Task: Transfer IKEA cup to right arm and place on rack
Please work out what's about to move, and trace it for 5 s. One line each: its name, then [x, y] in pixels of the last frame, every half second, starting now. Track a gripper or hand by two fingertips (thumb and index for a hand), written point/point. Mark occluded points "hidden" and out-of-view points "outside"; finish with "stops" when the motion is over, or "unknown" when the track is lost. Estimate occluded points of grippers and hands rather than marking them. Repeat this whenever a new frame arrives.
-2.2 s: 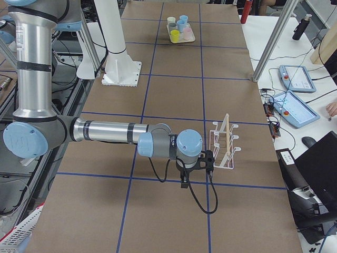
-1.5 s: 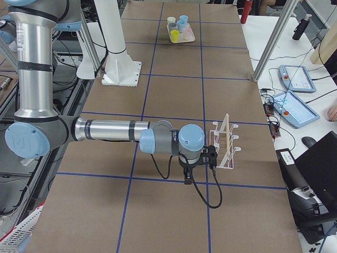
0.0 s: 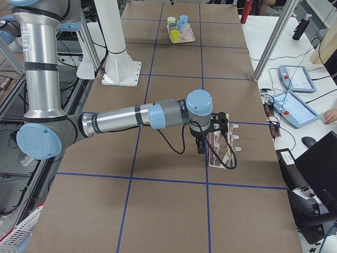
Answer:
white cup: [171, 22] [171, 22] [171, 22] [171, 22] [170, 22] [170, 20] [170, 14] [171, 6] [182, 6] [192, 7] [202, 7]
human hand: [328, 123]/[324, 122] [330, 122]/[326, 122] [332, 122]/[328, 121] [333, 122]/[330, 121] [333, 121]/[329, 120] [332, 121]/[328, 120] [333, 121]/[328, 120] [333, 121]/[329, 120] [334, 118]/[331, 116] [336, 116]/[333, 113] [336, 114]/[334, 111]
robot's left gripper: [172, 2]/[173, 5] [173, 7]/[174, 11] [172, 14]/[172, 19] [171, 17]/[171, 21] [171, 18]/[171, 21] [170, 19]/[170, 19] [171, 12]/[171, 12] [171, 2]/[171, 3] outside outside [201, 6]/[201, 6]
robot's right gripper: [198, 132]/[200, 150] [199, 128]/[201, 145] [200, 125]/[202, 143] [200, 125]/[203, 142] [201, 124]/[203, 142] [202, 123]/[204, 140] [205, 115]/[207, 132] [209, 104]/[211, 120] [213, 88]/[214, 104] [214, 75]/[215, 89] [216, 63]/[215, 77]

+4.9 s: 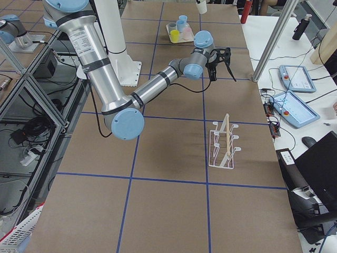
white cup: [202, 7] [206, 12] [209, 17] [209, 17] [208, 19] [207, 22] [206, 26] [206, 27] [206, 28] [208, 30] [214, 40]
human hand: [336, 114]/[335, 110] [334, 116]/[331, 114] [331, 119]/[328, 118] [330, 122]/[326, 122] stops
robot's left gripper: [200, 5]/[200, 5] [206, 15]/[207, 15] [204, 21]/[204, 20] [205, 21]/[205, 20] [205, 26]/[205, 25] [202, 29]/[203, 29] [200, 31]/[200, 31] [199, 31]/[199, 31] [198, 32]/[199, 31] [196, 34]/[199, 27] [193, 35]/[200, 21]
robot's right gripper: [215, 65]/[215, 79] [218, 46]/[215, 61] [218, 29]/[212, 44] [211, 23]/[206, 38] [208, 21]/[203, 36] [208, 21]/[202, 36] [207, 21]/[202, 36] [207, 21]/[201, 36] [206, 22]/[201, 36] [206, 24]/[202, 35] [210, 28]/[206, 39]

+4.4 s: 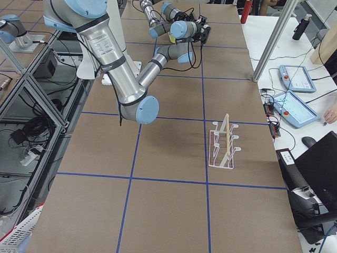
white cup: [206, 28] [212, 37] [219, 46] [228, 64] [239, 87] [245, 105] [250, 123] [256, 141] [252, 144] [247, 147] [244, 149]
human hand: [329, 122]/[325, 122] [329, 122]/[324, 123] [328, 122]/[324, 124] [328, 123]/[323, 125] [328, 125]/[323, 127] [329, 123]/[324, 123] [330, 121]/[325, 119] [331, 119]/[326, 115] [329, 118]/[324, 117] [327, 117]/[322, 118] [325, 117]/[320, 120]
robot's left gripper: [198, 32]/[199, 30] [193, 35]/[200, 22] [193, 33]/[198, 20] [196, 25]/[199, 15] [202, 9]/[206, 3] [198, 1]/outside stops
robot's right gripper: [206, 24]/[202, 35] [208, 25]/[204, 36] [218, 37]/[215, 49] [230, 57]/[229, 69] [239, 82]/[239, 93] [258, 104]/[259, 114] [263, 127]/[265, 138] [257, 135]/[259, 145] [251, 137]/[253, 148] [247, 142]/[249, 152] [245, 143]/[247, 154]

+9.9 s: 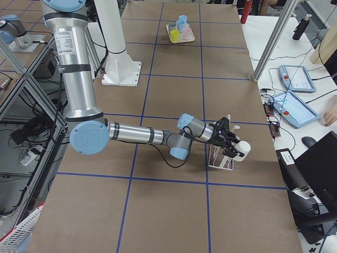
robot's left gripper: [194, 2]/[196, 1] [194, 2]/[196, 1] [194, 2]/[197, 1] [195, 3]/[197, 1] [195, 3]/[197, 2] [191, 3]/[192, 4] [181, 8]/[181, 10] [175, 8]/[175, 11] [171, 10]/[172, 15] [172, 13]/[174, 18] [173, 15]/[175, 20]
robot's right gripper: [243, 145]/[244, 155] [242, 145]/[243, 157] [242, 143]/[243, 157] [249, 136]/[250, 151] [259, 112]/[261, 127] [250, 86]/[253, 100] [243, 75]/[244, 90] [240, 73]/[240, 89] [239, 72]/[239, 87] [239, 69]/[239, 84] [239, 68]/[239, 84]

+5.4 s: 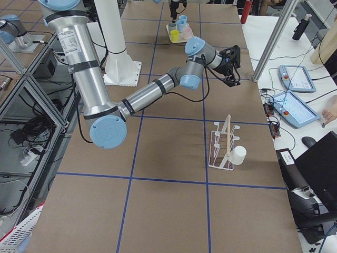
grey cup: [172, 28] [172, 28] [172, 28] [172, 28] [171, 26] [169, 22] [165, 15] [174, 13] [184, 13] [194, 16] [203, 22]
robot's left gripper: [172, 18]/[174, 23] [171, 20]/[172, 25] [170, 21]/[171, 26] [170, 24]/[170, 27] [170, 25]/[170, 25] [169, 17]/[169, 17] [164, 11]/[164, 11] [170, 9]/[170, 9] [183, 7]/[183, 8] [194, 14]/[194, 14] [201, 22]/[201, 22]
robot's right gripper: [239, 68]/[239, 84] [239, 68]/[239, 84] [239, 68]/[239, 84] [239, 69]/[239, 84] [238, 69]/[238, 85] [238, 70]/[238, 85] [237, 72]/[237, 87] [234, 73]/[234, 88] [231, 74]/[231, 89] [229, 69]/[228, 85] [223, 57]/[220, 72]

